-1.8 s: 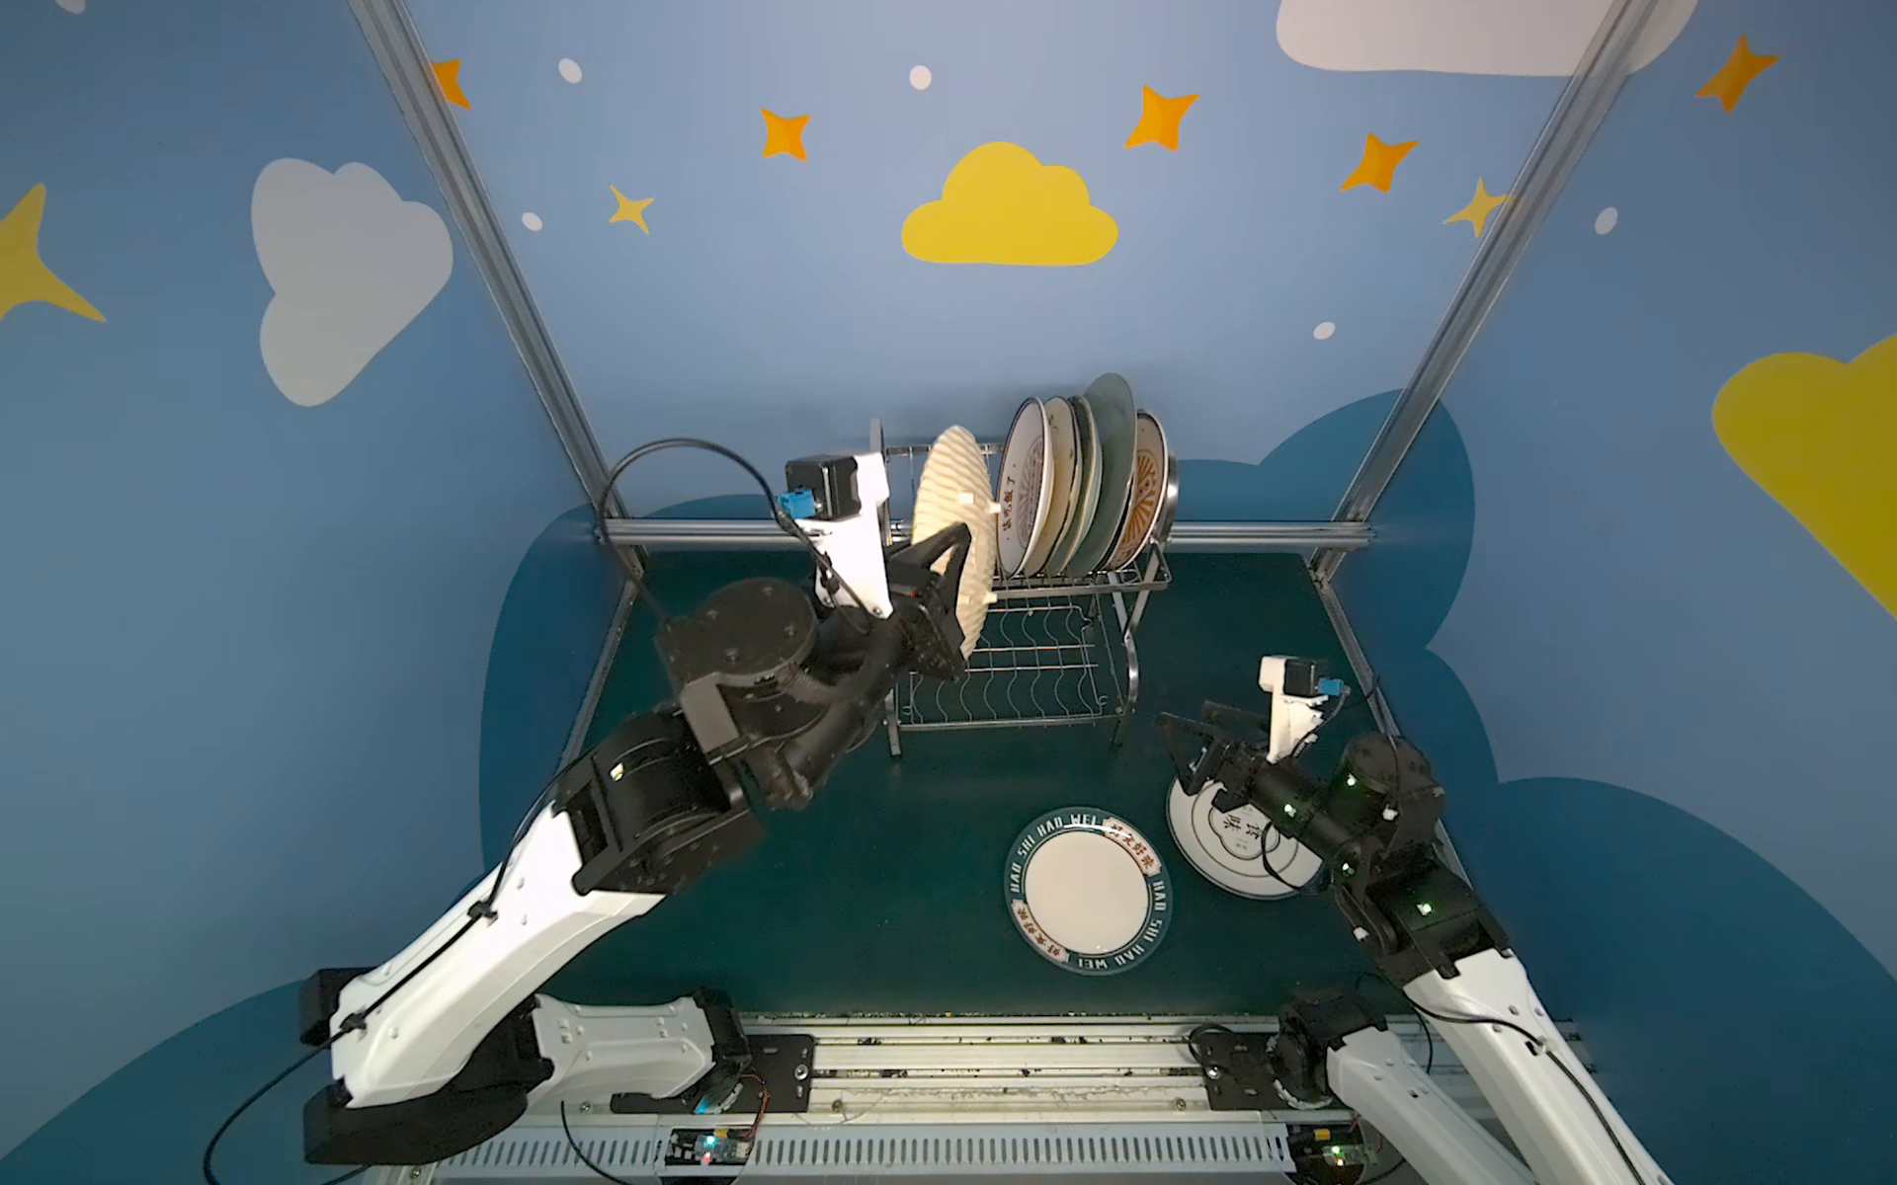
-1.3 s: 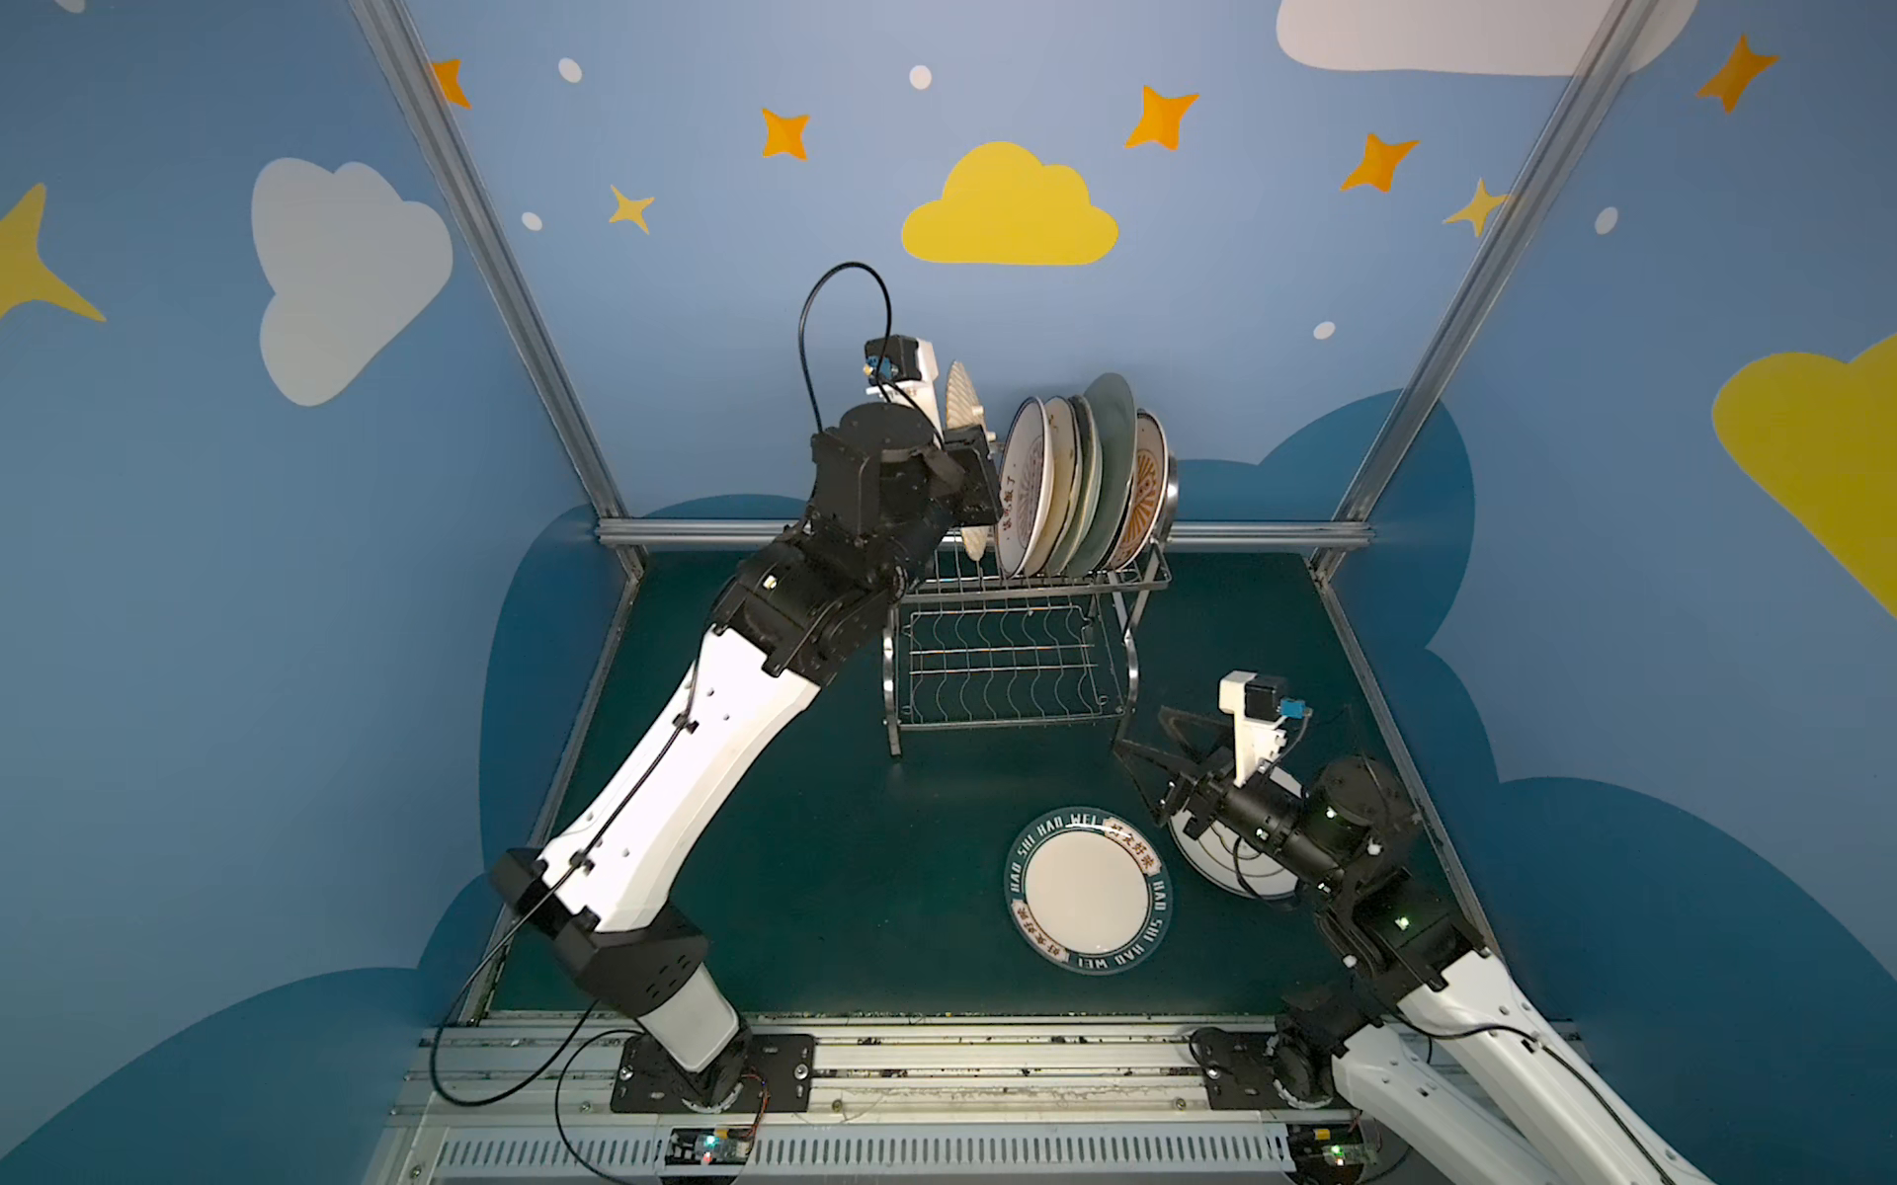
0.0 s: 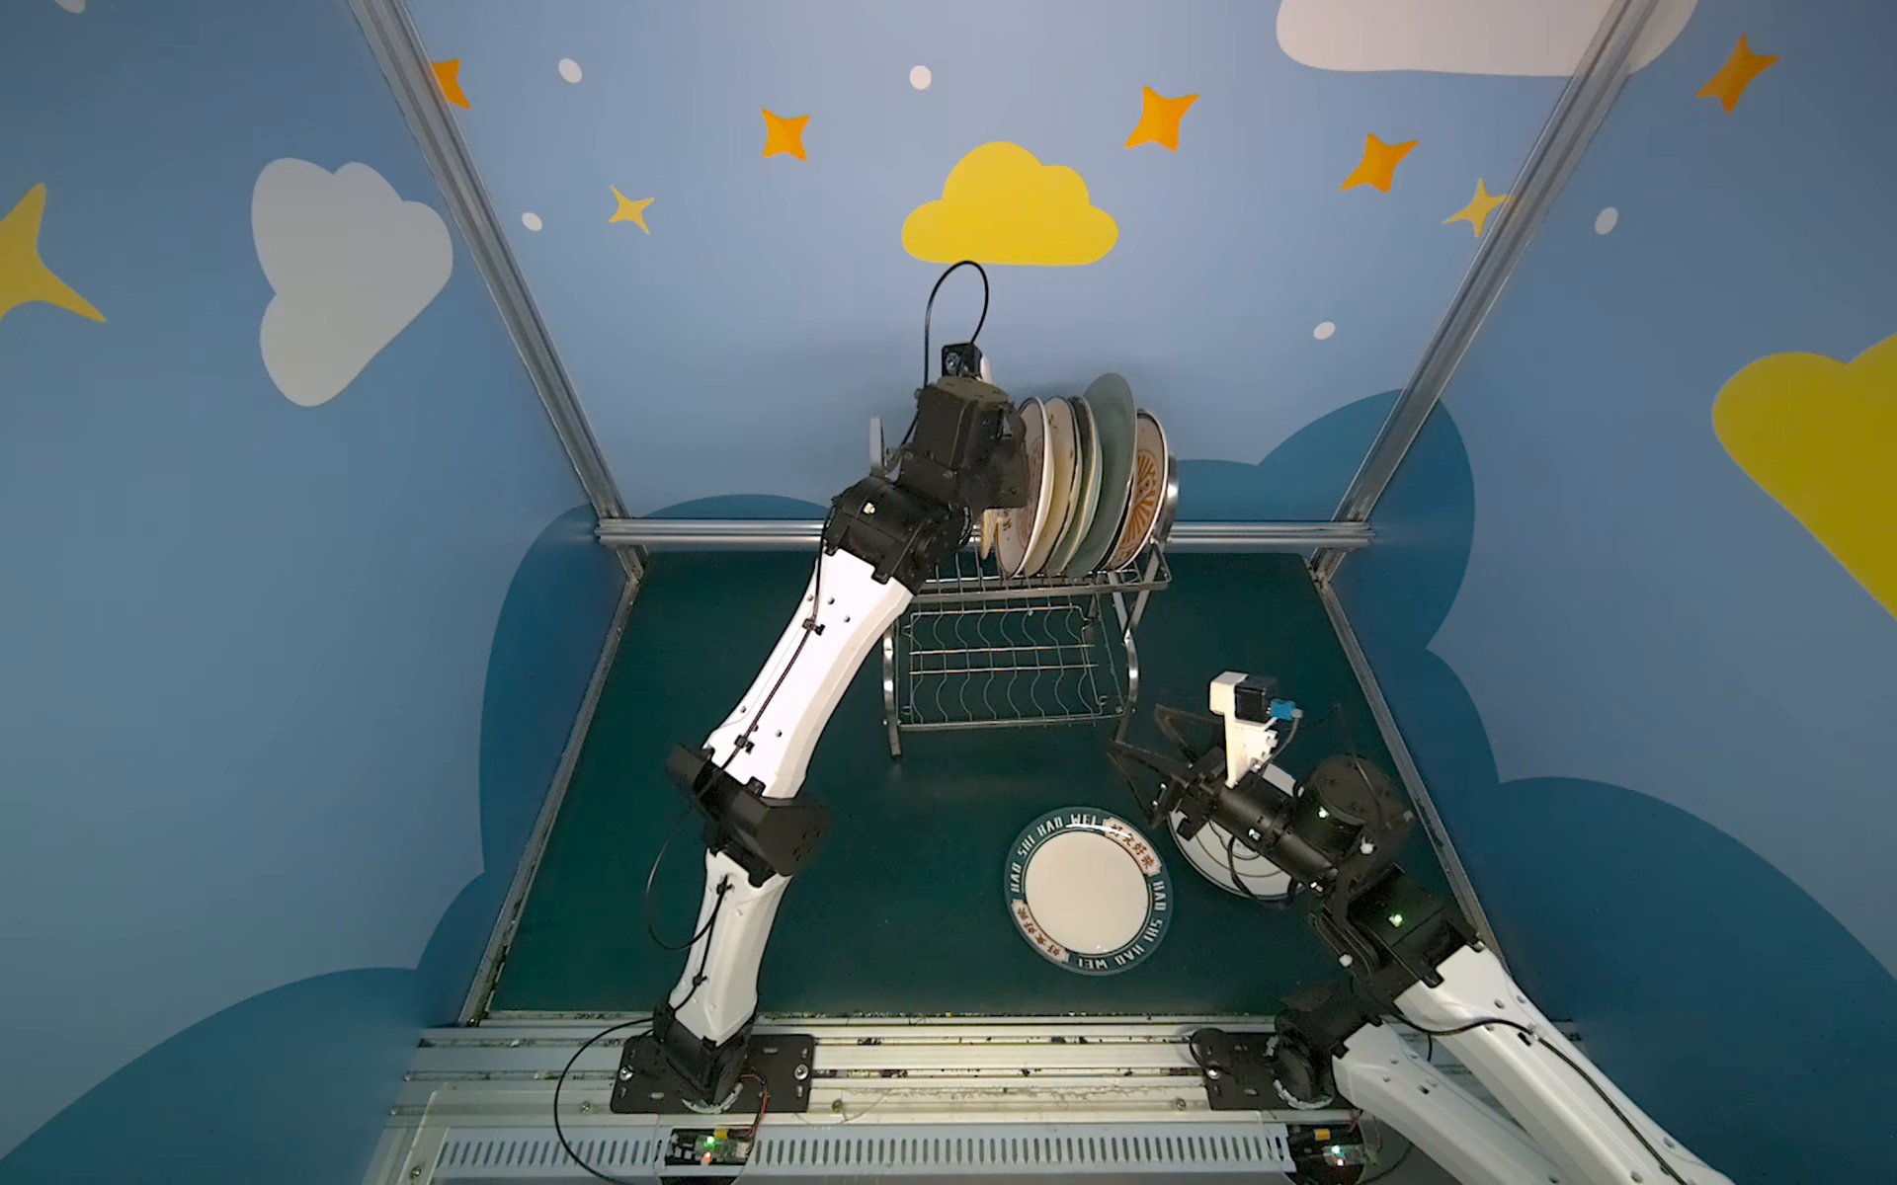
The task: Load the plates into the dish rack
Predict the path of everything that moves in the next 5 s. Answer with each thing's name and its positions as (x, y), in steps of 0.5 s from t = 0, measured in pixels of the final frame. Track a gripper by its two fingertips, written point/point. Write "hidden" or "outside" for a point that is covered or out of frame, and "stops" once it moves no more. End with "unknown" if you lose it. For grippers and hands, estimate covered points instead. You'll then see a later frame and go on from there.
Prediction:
left gripper: (1002, 438)/(1017, 441) (1014, 444)/(1029, 447) (1026, 447)/(1043, 450) (1017, 440)/(1046, 444) (1008, 433)/(1049, 438) (969, 502)/(1006, 510) (930, 572)/(963, 582) (905, 674)/(935, 692) (906, 747)/(953, 774) (905, 791)/(960, 823) (899, 791)/(952, 822)
right gripper: (1109, 744)/(1153, 711) (1106, 744)/(1153, 711) (1106, 744)/(1153, 711) (1104, 745)/(1151, 711) (1103, 747)/(1150, 711) (1107, 743)/(1156, 709) (1112, 740)/(1161, 706) (1139, 750)/(1182, 719) (1229, 798)/(1245, 771) (1281, 832)/(1279, 808) (1274, 847)/(1266, 822)

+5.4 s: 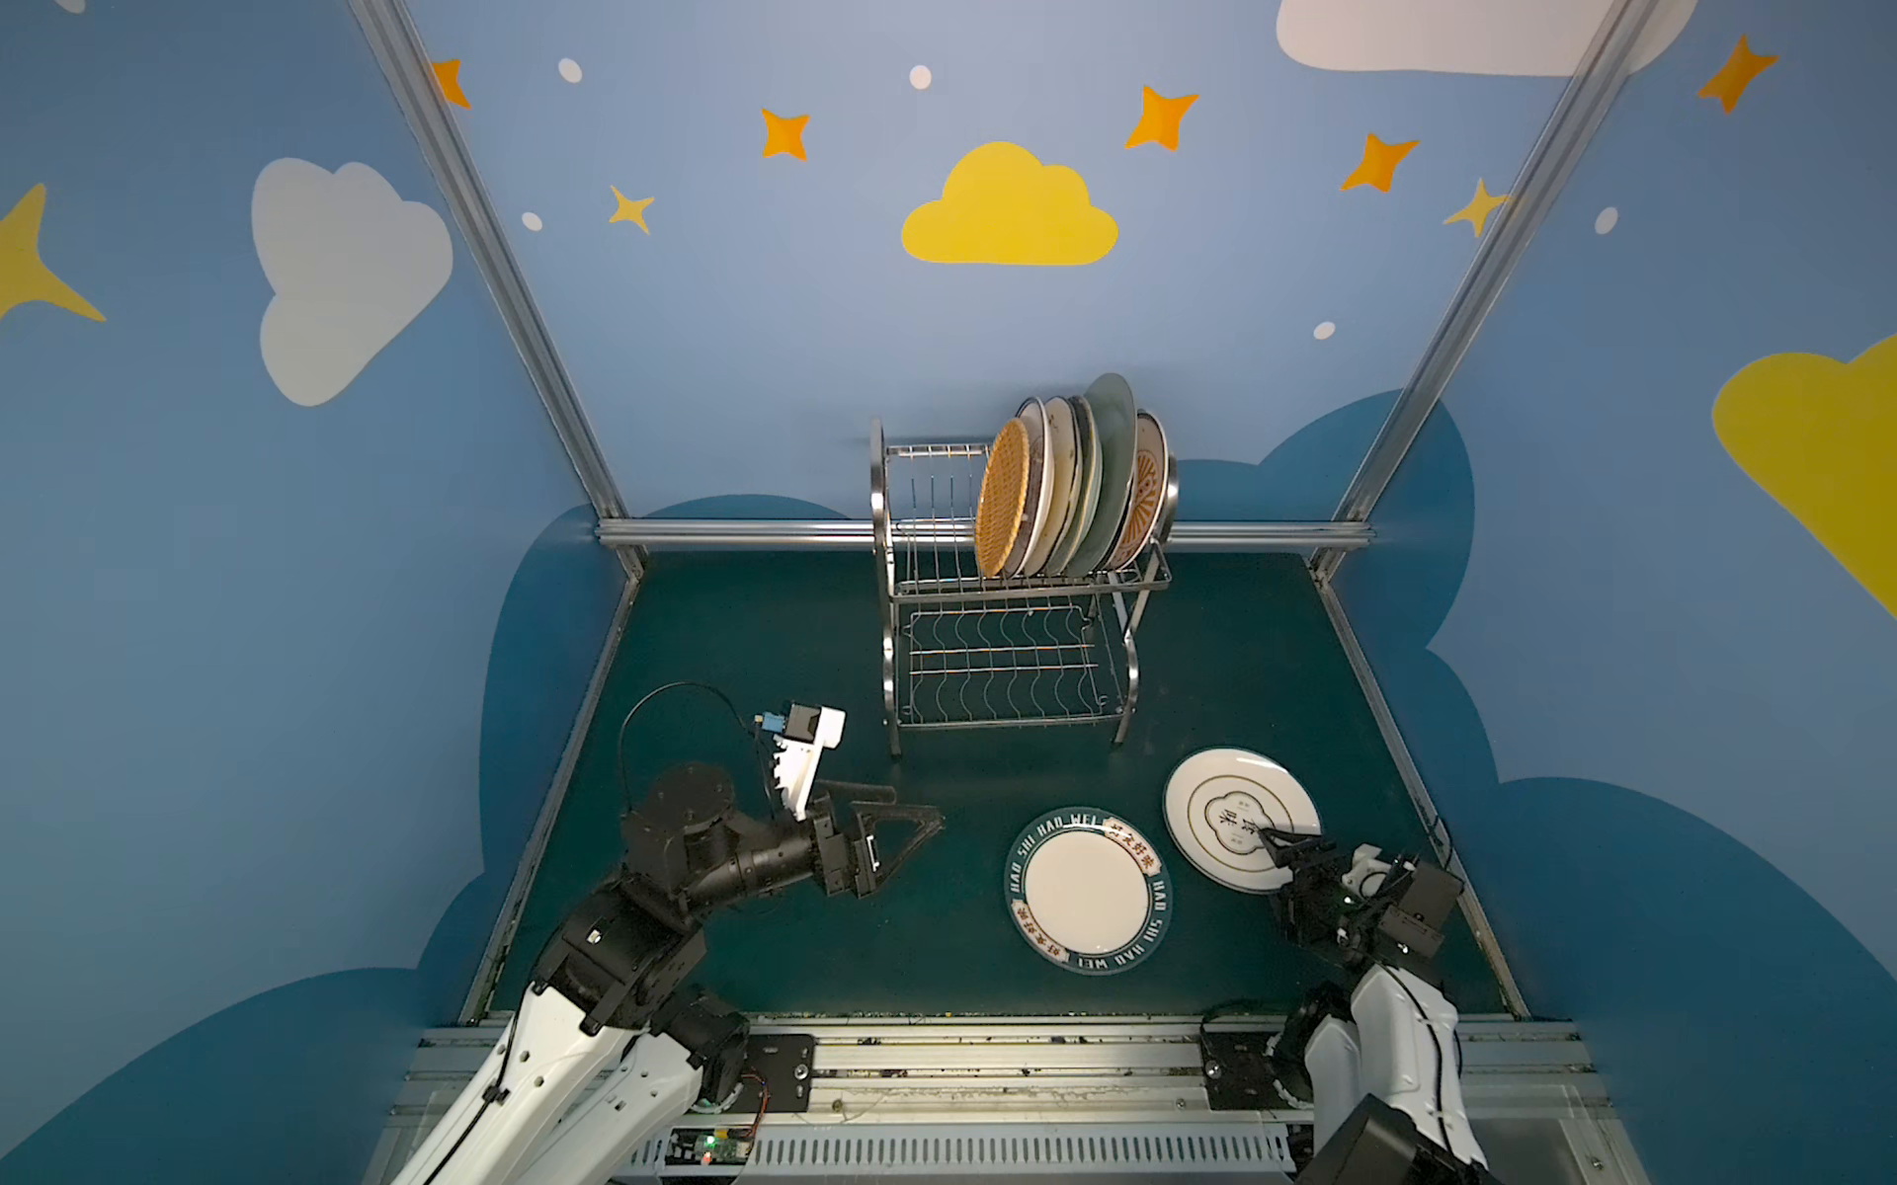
white plate with black emblem: (1242, 821) (1238, 811) (1241, 794) (1266, 751) (1252, 723) (1180, 717) (1124, 730) (1078, 741) (1071, 742) (1065, 743) (1056, 761)
left gripper: (895, 791)/(945, 821) (891, 787)/(942, 817) (890, 785)/(939, 812) (893, 783)/(938, 799) (921, 783)/(960, 792) (987, 785)/(1017, 794) (1035, 785)/(1064, 819) (1074, 785)/(1102, 835) (1082, 784)/(1100, 818) (1089, 782)/(1097, 800) (1073, 798)/(1079, 813)
right gripper: (1269, 859)/(1257, 832) (1265, 865)/(1259, 848) (1266, 856)/(1263, 845) (1295, 814)/(1292, 802) (1289, 783)/(1286, 772) (1230, 770)/(1227, 761) (1177, 774)/(1174, 765) (1134, 776)/(1131, 767) (1129, 775)/(1126, 764) (1124, 773)/(1121, 762) (1114, 750)/(1105, 722)

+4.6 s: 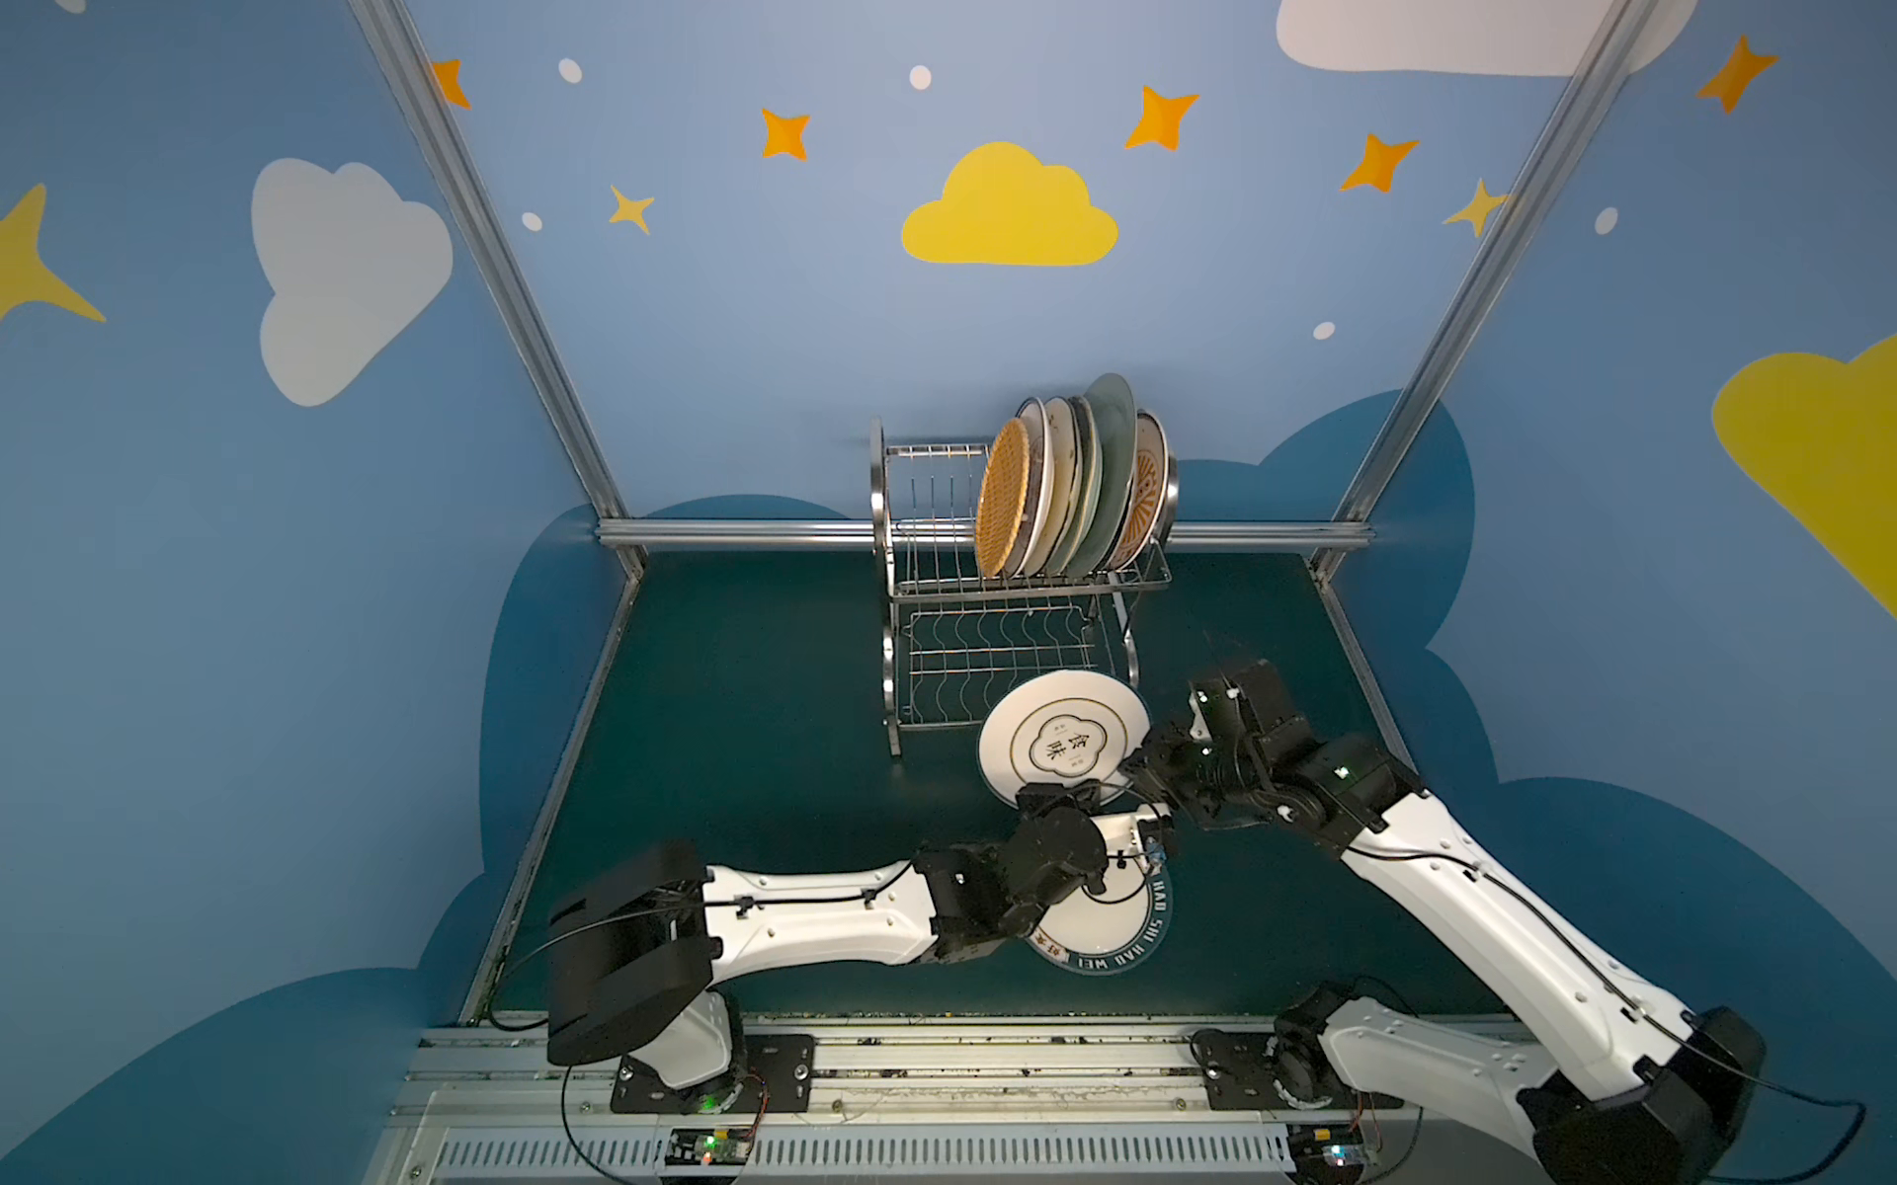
white plate with black emblem: (1064, 744) (1054, 766) (1010, 760) (965, 643) (957, 491) (965, 445) (967, 448) (968, 464) (970, 475) stops
left gripper: (1091, 782)/(1097, 797) (1068, 802)/(1075, 817) (1011, 796)/(1021, 805) (969, 667)/(981, 672) (964, 485)/(977, 490) (966, 409)/(980, 413) (968, 404)/(983, 407) (971, 416)/(986, 419) (973, 426)/(988, 429) (978, 434)/(992, 437) (976, 440)/(999, 444)
right gripper: (1123, 773)/(1120, 761) (1111, 744)/(1101, 712) (1121, 736)/(1122, 708) (1110, 766)/(1136, 739) stops

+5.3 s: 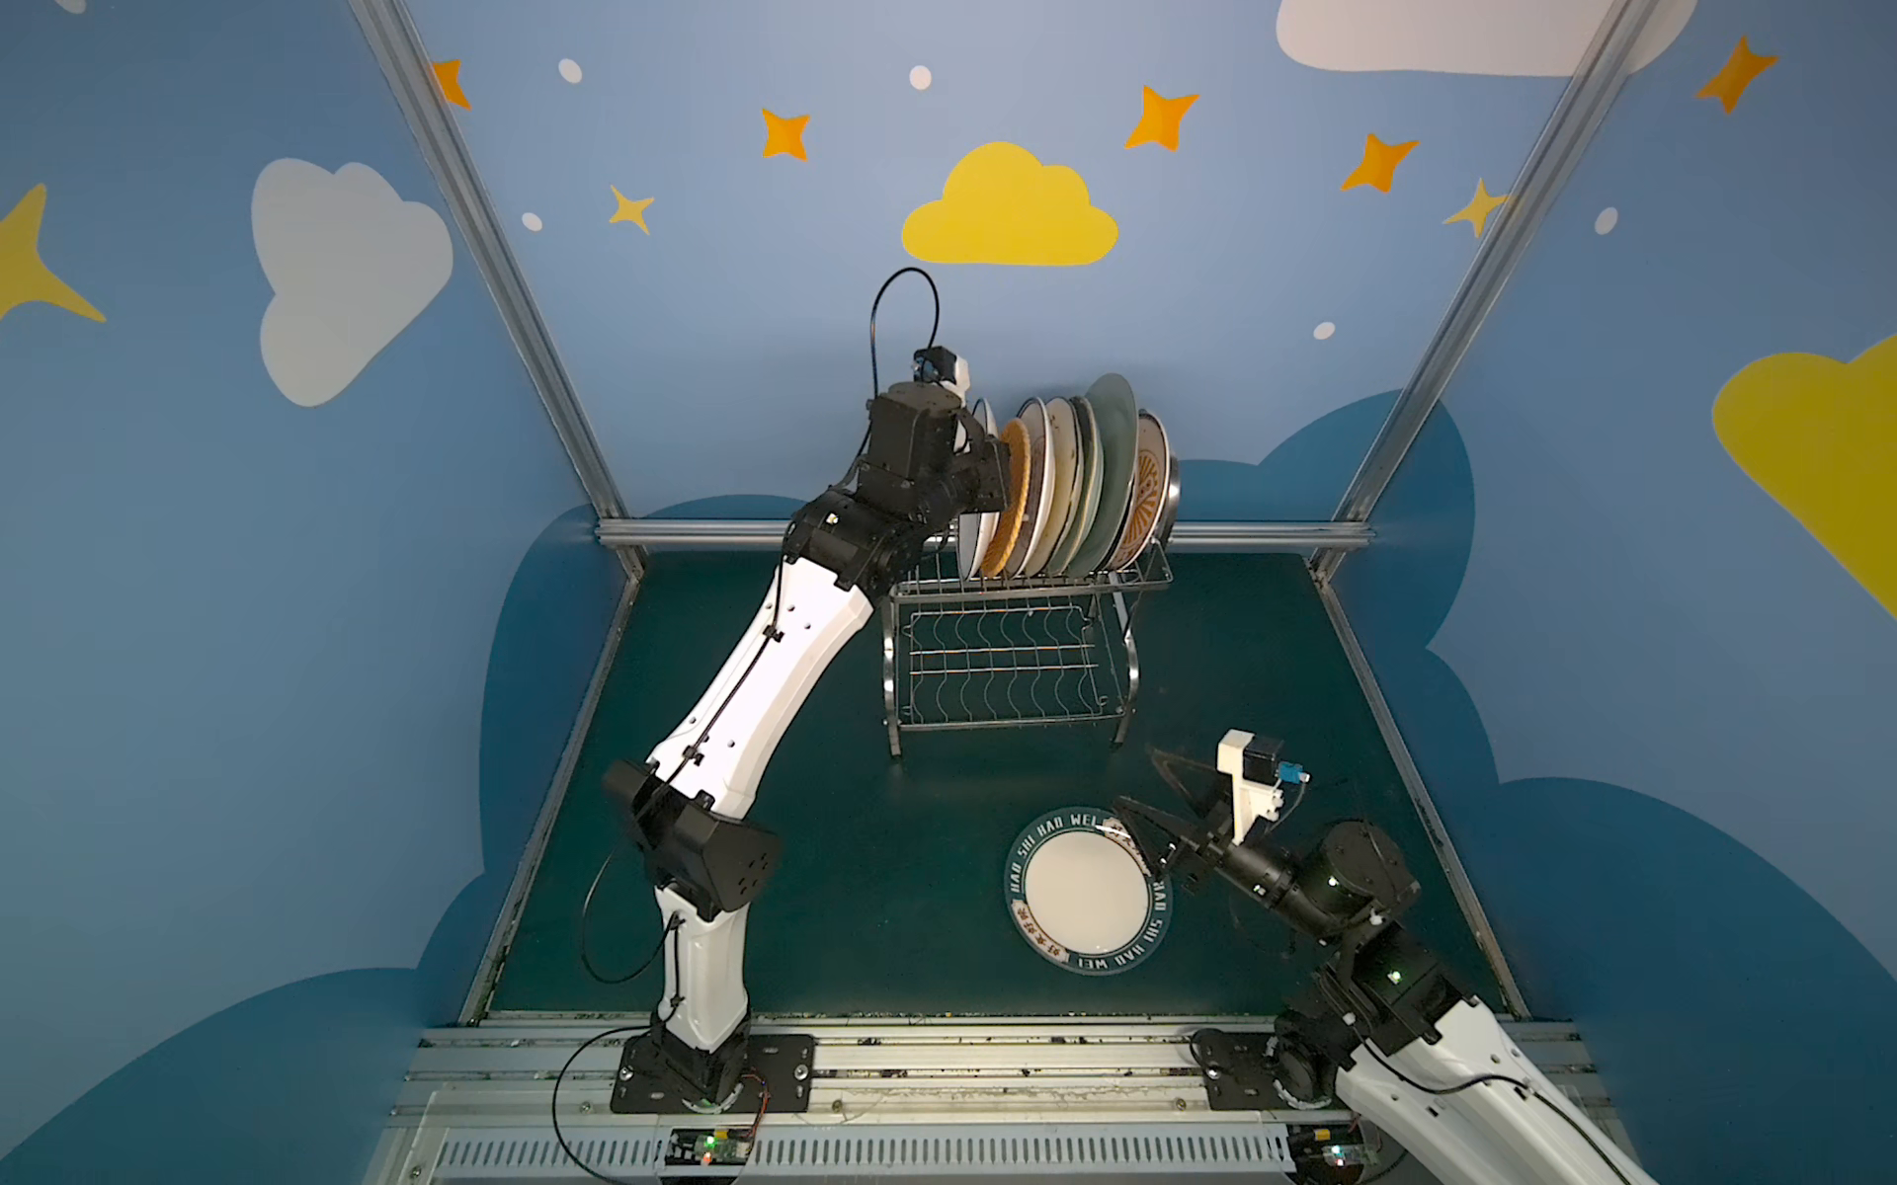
green-rimmed plate with lettering: (1088, 889) (1088, 889) (1088, 889) (1088, 889) (1088, 889) (1088, 889) (1083, 888) (1070, 886) (1057, 866) (1059, 831) (1085, 800)
left gripper: (969, 438)/(1005, 444) (960, 397)/(1011, 406) (935, 554)/(986, 568) (910, 711)/(961, 729) (883, 809)/(937, 832) (876, 811)/(929, 838) (870, 812)/(924, 841) (866, 812)/(922, 839) (879, 804)/(922, 819) (956, 828)/(986, 835) (1046, 837)/(1075, 901)
right gripper: (1114, 797)/(1147, 747) (1111, 800)/(1144, 750) (1118, 794)/(1156, 756) (1125, 788)/(1167, 763) (1150, 829)/(1159, 803) (1146, 865)/(1144, 838) (1139, 887)/(1131, 864) (1126, 888)/(1122, 875) (1121, 873)/(1118, 861) (1129, 840)/(1126, 828) (1157, 816)/(1154, 805)

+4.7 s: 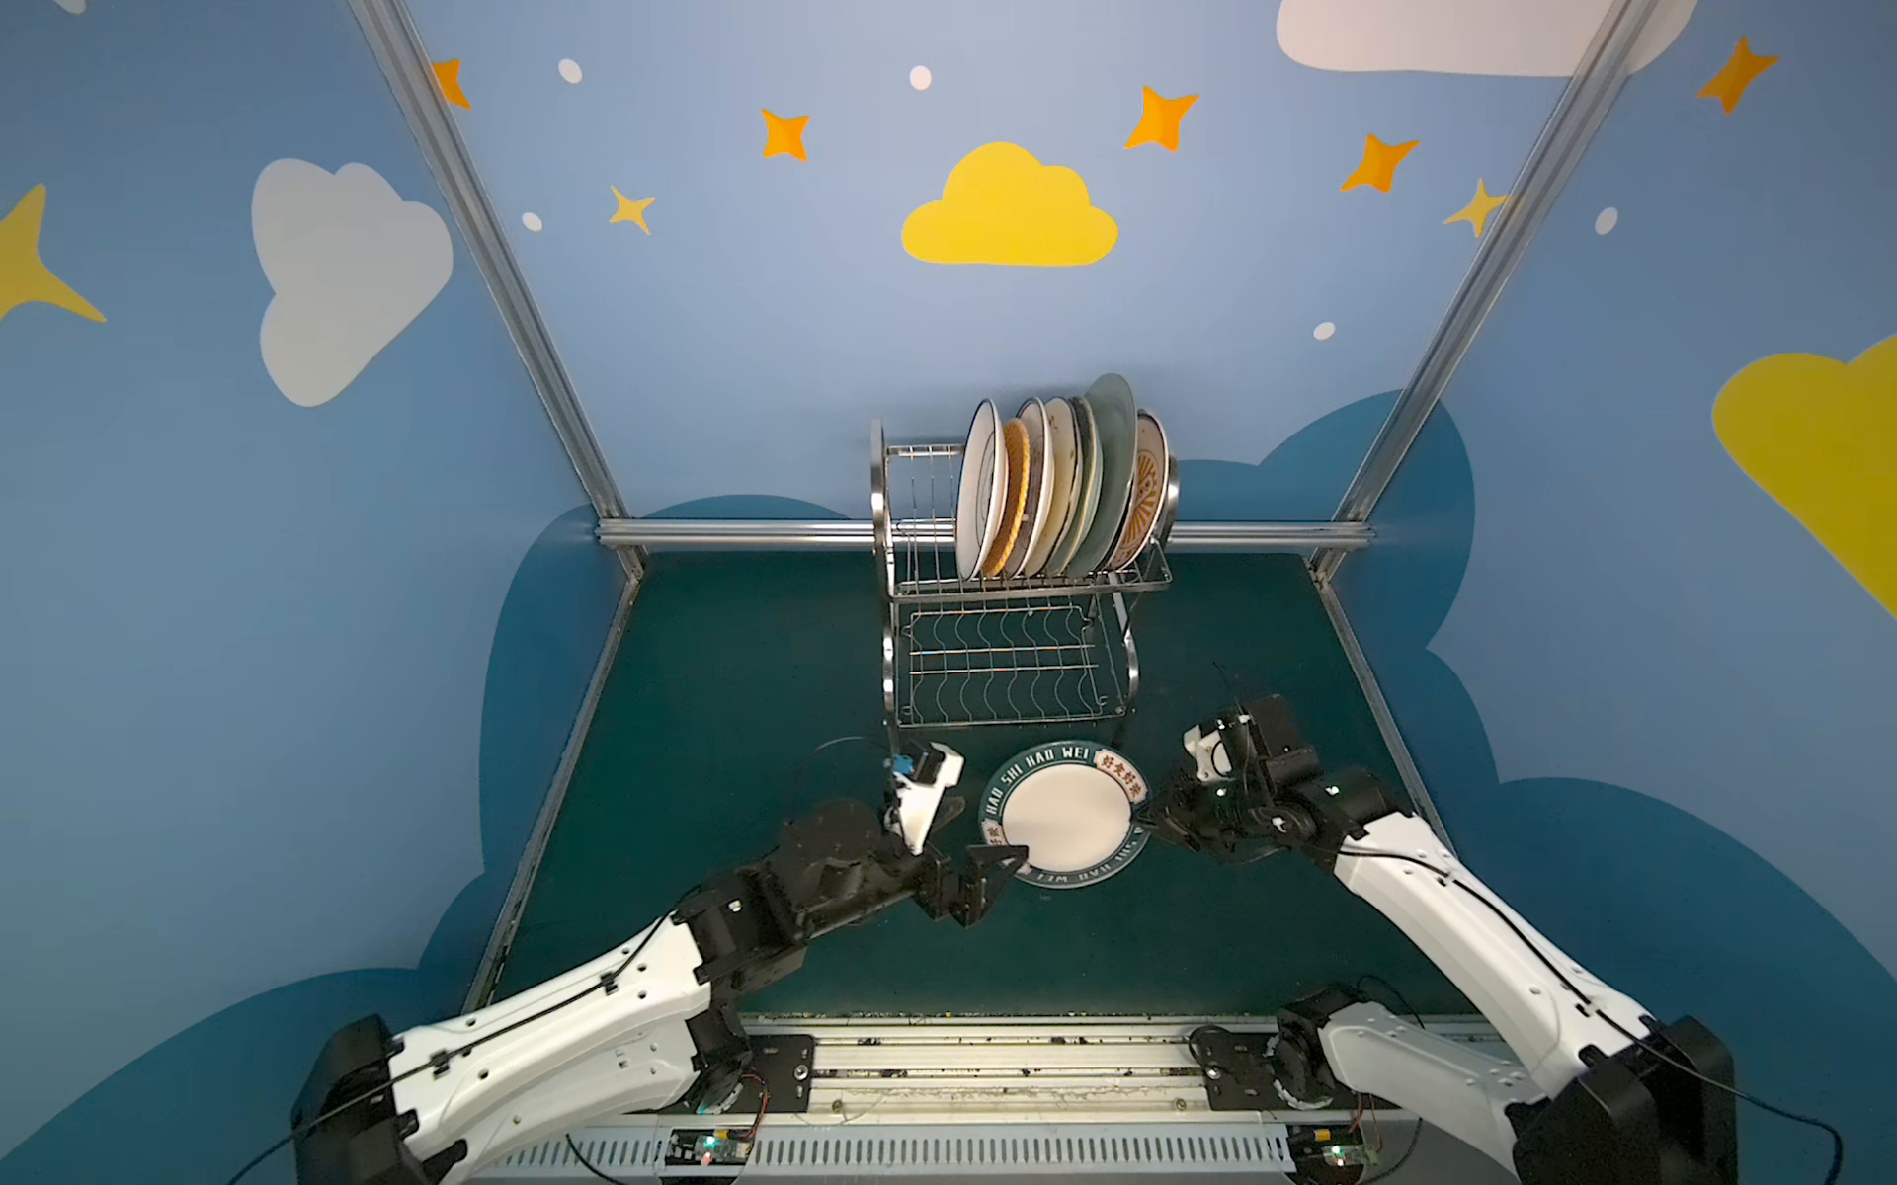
green-rimmed plate with lettering: (1064, 815) (1100, 791) (1100, 790) (1102, 793) (1099, 803) (1083, 811) (1033, 814) (952, 720) (931, 492) (945, 442) (945, 436)
left gripper: (1002, 847)/(1029, 853) (1076, 829)/(1106, 933) (1095, 828)/(1118, 899) (1111, 829)/(1125, 869) (1109, 835)/(1116, 850) (1081, 841)/(1089, 856) (1024, 844)/(1033, 856) (952, 747)/(963, 752) (940, 510)/(954, 513) (950, 432)/(964, 435) (951, 408)/(966, 411)
right gripper: (1135, 824)/(1132, 812) (1171, 812)/(1168, 800) (1171, 812)/(1168, 800) (1172, 811)/(1169, 798) (1169, 797)/(1164, 777) (1157, 766)/(1148, 735) (1130, 728)/(1147, 703) (1114, 761)/(1153, 735) (1103, 791)/(1138, 741) (1086, 811)/(1124, 748) (1068, 821)/(1107, 756)

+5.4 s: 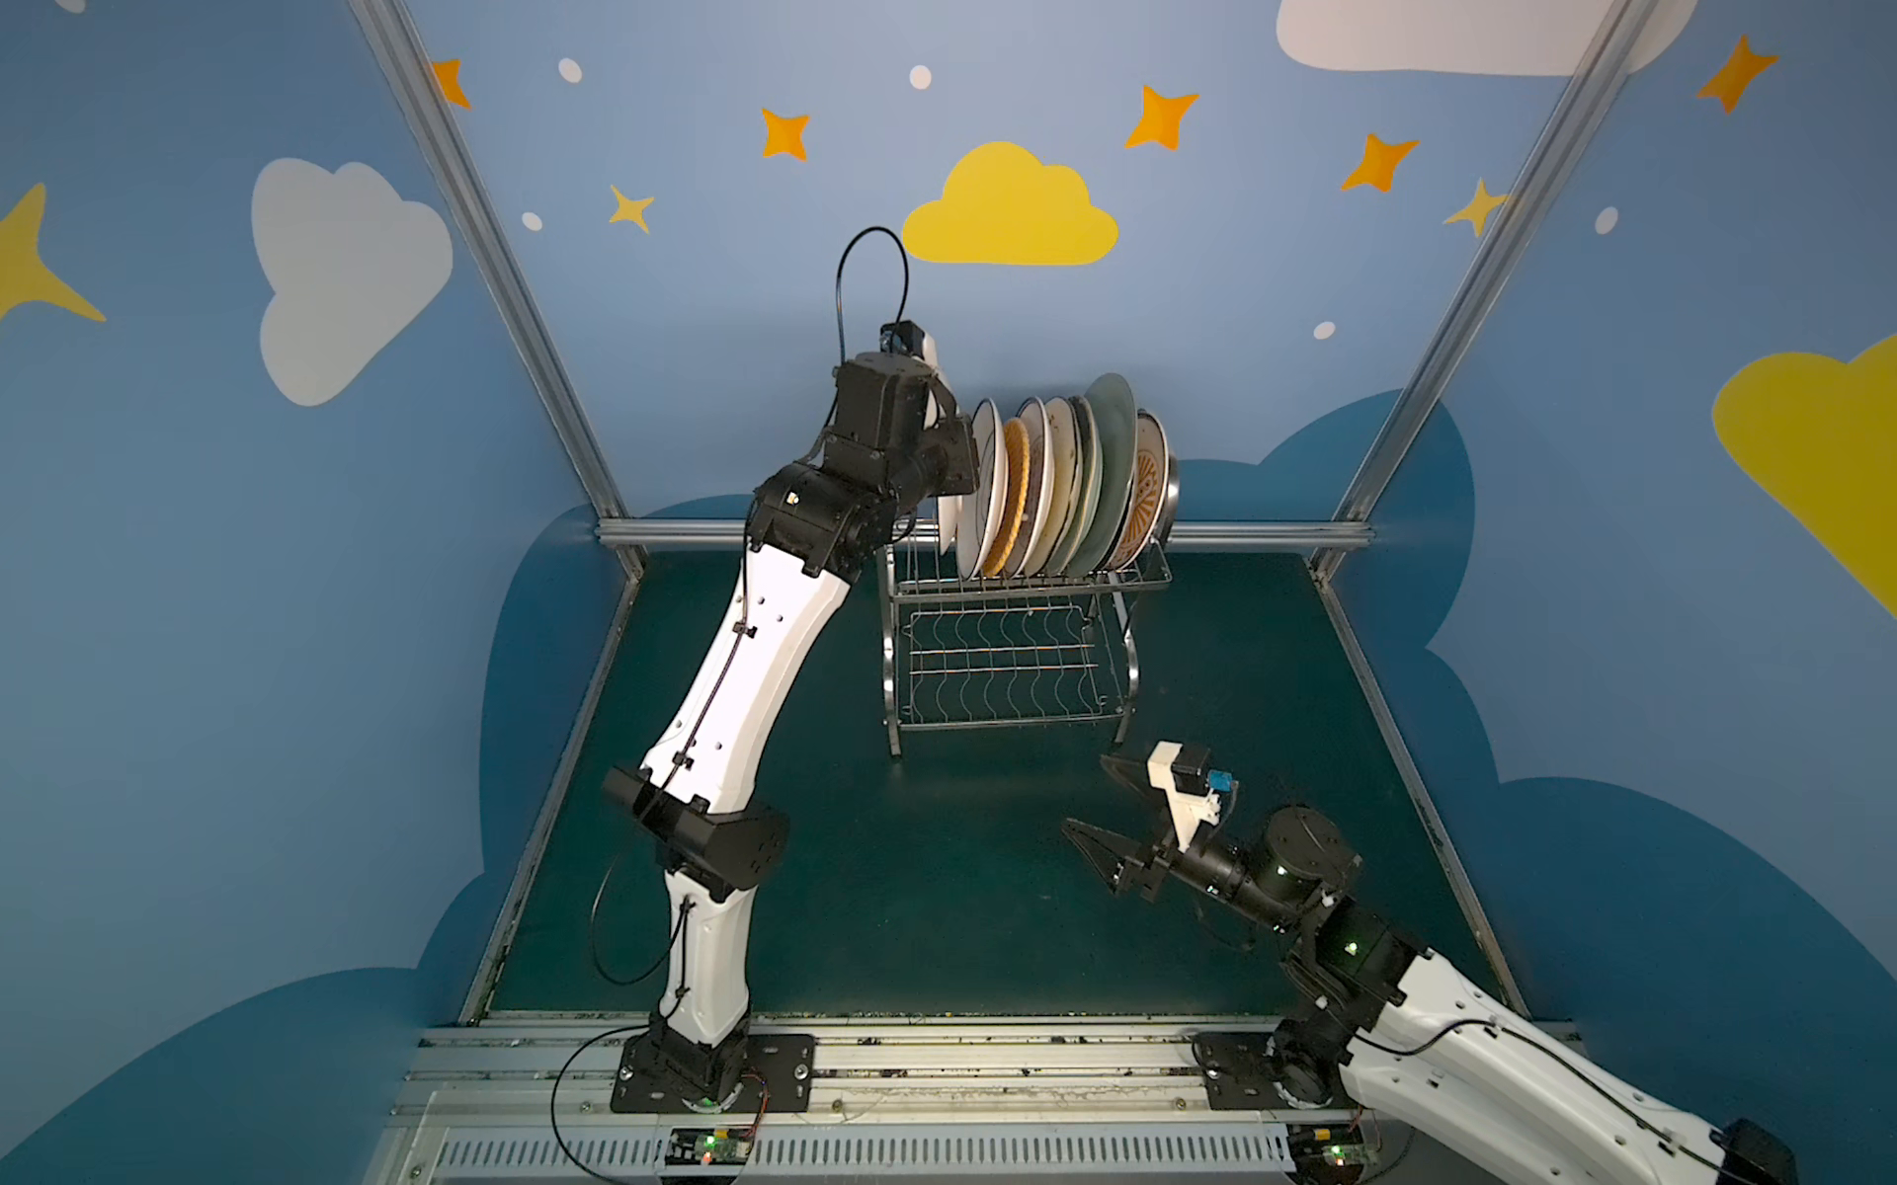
green-rimmed plate with lettering: (945, 450) (954, 465) (954, 468) (950, 473) (943, 483) (945, 483) (952, 483) stops
left gripper: (948, 418)/(963, 421) (954, 427)/(969, 430) (957, 432)/(972, 435) (953, 442)/(968, 445) (945, 462)/(960, 465) (945, 462)/(960, 465) (952, 462)/(966, 465) (960, 462)/(975, 465) (960, 462)/(987, 465) (950, 450)/(992, 455) (932, 426)/(979, 432)

